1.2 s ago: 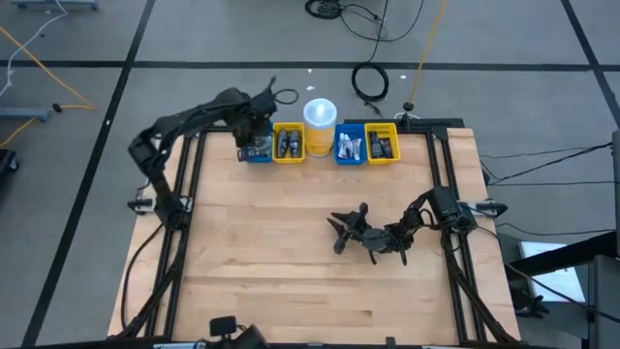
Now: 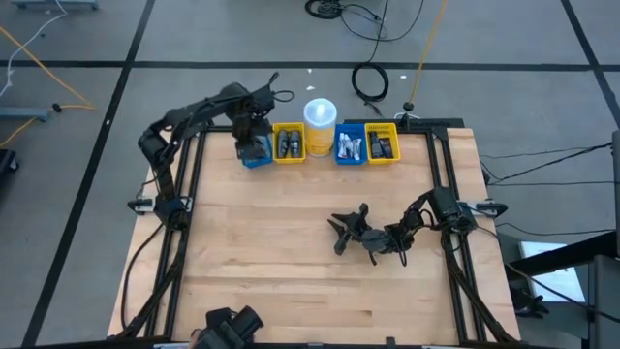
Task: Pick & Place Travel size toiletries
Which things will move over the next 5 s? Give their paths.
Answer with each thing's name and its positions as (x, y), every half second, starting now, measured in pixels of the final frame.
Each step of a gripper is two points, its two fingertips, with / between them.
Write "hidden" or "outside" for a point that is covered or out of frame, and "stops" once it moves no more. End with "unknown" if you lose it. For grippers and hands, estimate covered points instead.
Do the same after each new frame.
robot's left gripper: (241, 145)/(242, 152) (232, 125)/(238, 140) (260, 138)/(264, 143) (251, 145)/(252, 146) (229, 147)/(229, 147) (242, 141)/(242, 141) (234, 142)/(234, 142) (250, 144)/(250, 144) (266, 175)/(266, 176) stops
robot's right gripper: (328, 219)/(331, 215) (328, 219)/(331, 215) (328, 219)/(331, 215) (328, 219)/(331, 215) (328, 219)/(332, 215) (328, 219)/(332, 215) (328, 219)/(332, 215) (323, 233)/(324, 228) (359, 216)/(359, 213) (383, 211)/(383, 211) (389, 212)/(389, 212)

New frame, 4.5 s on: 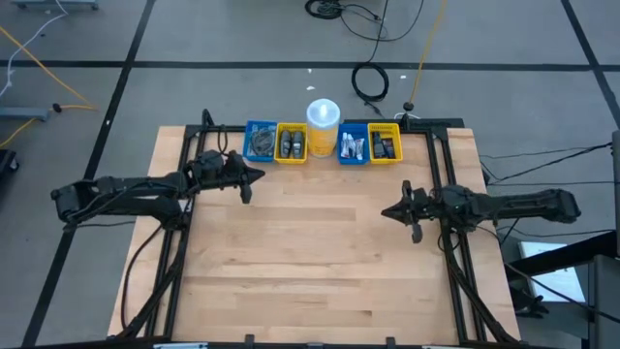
robot's left gripper: (266, 172)/(266, 172) (266, 172)/(266, 172) (267, 177)/(267, 178) (253, 182)/(253, 182) (248, 185)/(248, 185) (243, 187)/(243, 187) (243, 195)/(243, 195) (243, 202)/(243, 202) stops

